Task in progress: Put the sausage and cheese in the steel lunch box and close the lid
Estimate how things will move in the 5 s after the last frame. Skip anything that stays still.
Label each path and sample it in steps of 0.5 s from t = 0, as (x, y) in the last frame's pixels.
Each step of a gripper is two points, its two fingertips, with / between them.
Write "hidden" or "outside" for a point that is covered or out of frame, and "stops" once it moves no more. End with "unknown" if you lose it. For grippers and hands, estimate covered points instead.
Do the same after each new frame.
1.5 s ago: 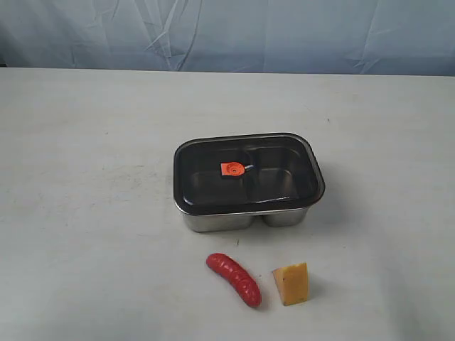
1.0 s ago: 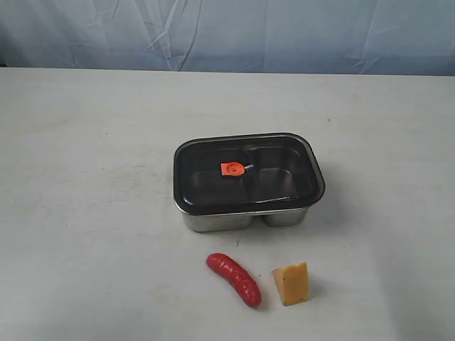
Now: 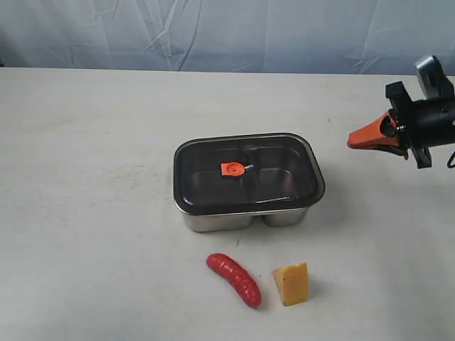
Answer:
dark transparent lid with orange valve: (248, 173) (248, 173) (248, 173) (247, 172) (240, 169) (264, 169) (333, 173) (403, 176) (414, 178) (405, 183) (398, 186)
steel two-compartment lunch box: (247, 183) (247, 183) (247, 183) (247, 184) (243, 189) (240, 192) stops
robot's right gripper: (349, 140)/(349, 140) (327, 144)/(342, 161) (306, 157)/(321, 170) (311, 163)/(314, 166) (306, 165)/(308, 167) (305, 135)/(307, 137) (316, 41)/(316, 42) (378, 62)/(378, 62) (393, 179)/(393, 179) (384, 205)/(384, 205) (364, 166)/(364, 166)

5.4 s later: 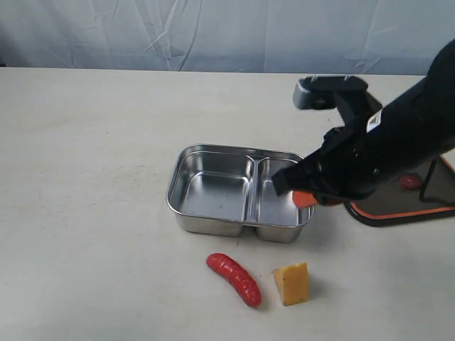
red sausage: (235, 278) (235, 278) (235, 278) (235, 278) (235, 278) (235, 278) (235, 278) (235, 278) (232, 272) (216, 240) (211, 179)
yellow cheese wedge: (291, 283) (291, 283) (292, 283) (287, 297) (281, 263) (277, 217) (279, 202) (279, 196) hidden hidden (279, 196)
robot's right gripper: (295, 207)/(295, 207) (270, 249)/(323, 244) (275, 270)/(327, 270) (279, 282)/(309, 278) (257, 180)/(286, 175) (264, 196)/(290, 188) (267, 195)/(297, 187) (247, 208)/(276, 199) (229, 300)/(257, 276) (233, 302)/(252, 286) (198, 183)/(220, 173)

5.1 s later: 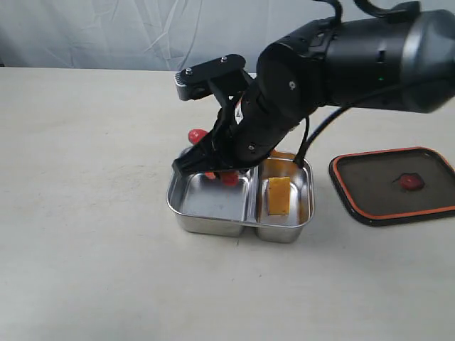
dark transparent lid with orange valve: (398, 186) (398, 186) (398, 186) (398, 186) (402, 187) (419, 192) (431, 149) (422, 91) (400, 96) (409, 114) (395, 86)
red sausage: (215, 156) (215, 180) (225, 190) stops
robot's right gripper: (204, 176)/(226, 166) (210, 195)/(229, 185) (216, 186)/(247, 169) (357, 172)/(391, 153) (351, 226)/(376, 209) (363, 221)/(371, 216) (374, 168)/(385, 166) (360, 97)/(371, 96) (360, 101)/(362, 101) (374, 133)/(376, 133) (380, 63)/(382, 64)

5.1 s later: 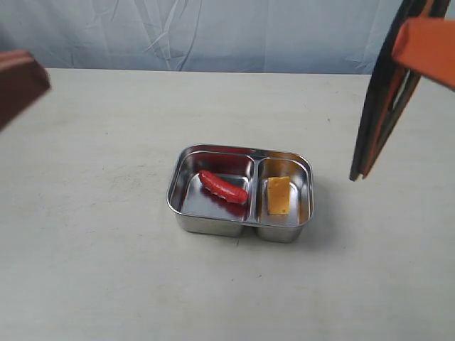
dark transparent lid with orange valve: (391, 78) (377, 84) (363, 91) (333, 91) (338, 91) (363, 88) (352, 87) (305, 88) (258, 89) (251, 102) (227, 105)
robot's left gripper: (57, 82)/(57, 82) (145, 155)/(145, 155) (194, 171)/(195, 176) (279, 132)/(296, 174) (292, 108)/(314, 139) (336, 107)/(353, 129) (302, 130)/(310, 145) (268, 124)/(274, 140) (197, 100)/(205, 113) (197, 95)/(201, 110) (191, 93)/(195, 108)
robot's right gripper: (390, 22)/(391, 24) (382, 35)/(382, 37) (359, 44)/(359, 47) (320, 34)/(321, 36) (320, 32)/(321, 34) (322, 31)/(323, 33) (308, 69)/(309, 70) (298, 106)/(299, 107) (316, 72)/(338, 117) (300, 57)/(314, 107) (292, 110)/(295, 115)

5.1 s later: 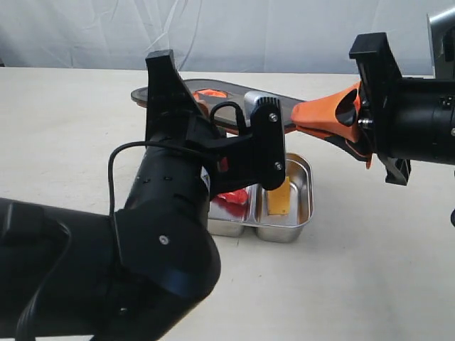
dark transparent lid with orange valve: (222, 106) (227, 111) (232, 117) (234, 117) (231, 131) (231, 150) (233, 150) (235, 148) (235, 156) (245, 168) (252, 178)
steel two-compartment lunch box: (240, 192) (240, 192) (240, 192) (240, 192) (240, 192) (240, 192) (240, 192) (240, 192) (239, 198) stops
yellow cheese wedge: (279, 196) (279, 196) (279, 196) (279, 196) (279, 196) (279, 196) (279, 196) (279, 196) (277, 206) stops
robot's left gripper: (191, 93)/(194, 108) (200, 93)/(203, 107) (207, 105)/(209, 119) (207, 115)/(210, 129) (198, 156)/(204, 170) (207, 170)/(214, 184) (214, 168)/(230, 201) (206, 175)/(223, 208) (205, 177)/(222, 209) (206, 171)/(224, 203) (211, 166)/(230, 198)
robot's right gripper: (290, 114)/(293, 119) (276, 118)/(304, 157) (293, 99)/(313, 137) (284, 109)/(296, 134) (285, 129)/(295, 141) (290, 126)/(300, 136) (292, 133)/(296, 136) (301, 137)/(305, 140) (297, 157)/(301, 160) (298, 166)/(302, 169) (317, 187)/(322, 190)

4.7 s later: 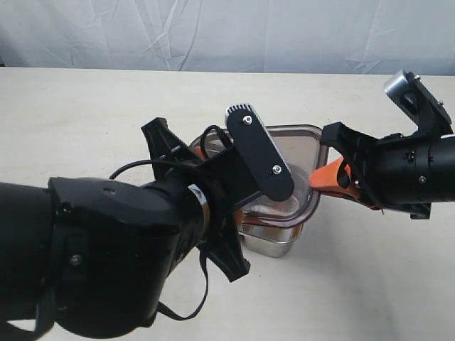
dark transparent lid with orange valve: (251, 174) (252, 181) (246, 181) (238, 180) (239, 184) (240, 190) (240, 194) (240, 195) (239, 206) (238, 213) (238, 213)
steel two-compartment lunch box: (239, 200) (238, 202) (236, 206) (234, 211) (235, 210) (235, 210) (235, 210) (235, 210) (237, 213) stops
yellow cheese wedge: (277, 207) (275, 210) (270, 220) (265, 230) (267, 223) stops
robot's left gripper: (208, 166)/(226, 198) (211, 166)/(230, 198) (211, 166)/(230, 198) (211, 166)/(230, 198) (211, 166)/(230, 198) (212, 167)/(231, 199) (212, 167)/(231, 199) (212, 167)/(232, 199) (208, 166)/(228, 197) (128, 136)/(149, 160) (132, 133)/(153, 156)
robot's right gripper: (312, 184)/(316, 187) (318, 188)/(322, 191) (302, 193)/(306, 197) (293, 199)/(298, 202) (296, 204)/(301, 208) (294, 211)/(299, 215) (296, 220)/(301, 224) (293, 219)/(304, 227) (282, 221)/(311, 243) (358, 277)/(383, 288) (335, 314)/(335, 314)

